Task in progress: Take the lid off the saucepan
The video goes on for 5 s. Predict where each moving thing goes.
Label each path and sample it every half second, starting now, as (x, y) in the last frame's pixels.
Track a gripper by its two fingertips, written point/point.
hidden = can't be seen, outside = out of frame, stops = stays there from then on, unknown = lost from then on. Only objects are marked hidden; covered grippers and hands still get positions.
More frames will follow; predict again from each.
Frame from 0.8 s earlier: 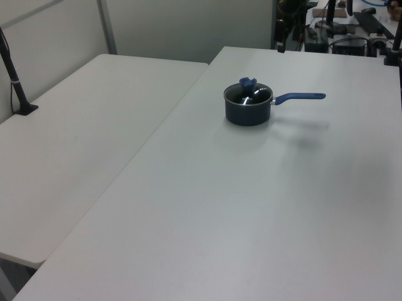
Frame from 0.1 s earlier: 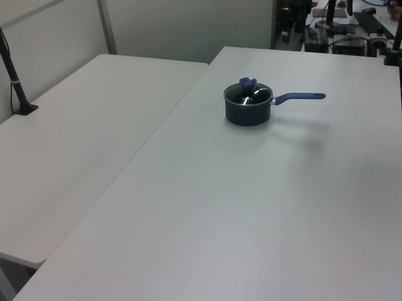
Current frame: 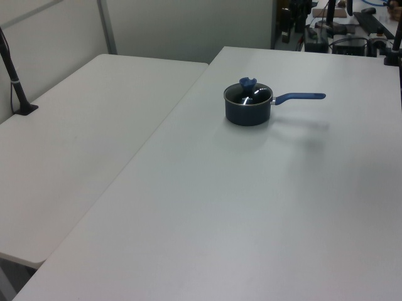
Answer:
glass lid with blue knob: (248, 93) (248, 93) (248, 93) (248, 93) (248, 93) (248, 92) (249, 92) (249, 91) (248, 84) (240, 80) (234, 86)
gripper: (300, 31)/(286, 43) (295, 36)/(281, 47) (276, 42)/(263, 52) (261, 62)/(248, 73) (255, 74)/(243, 86) (255, 75)/(245, 86) (254, 78)/(246, 88) (253, 80)/(247, 88) (251, 75)/(245, 83) (246, 64)/(240, 72) (230, 71)/(225, 80)

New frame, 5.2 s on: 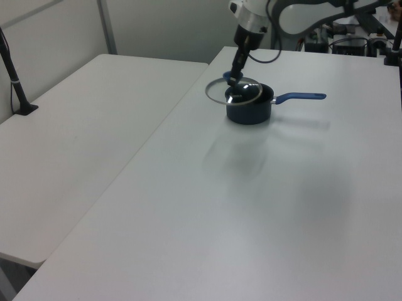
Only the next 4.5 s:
glass lid with blue knob: (234, 90) (266, 108) (286, 122) (289, 134) (287, 145) (285, 152) (284, 156) stops
gripper: (234, 75)/(230, 85) (266, 92)/(264, 103) (284, 107)/(284, 118) (286, 121)/(286, 132) (283, 134)/(283, 145) (284, 140)/(284, 151) (285, 143)/(285, 155) (287, 143)/(288, 157) (291, 119)/(291, 136) (293, 79)/(289, 95)

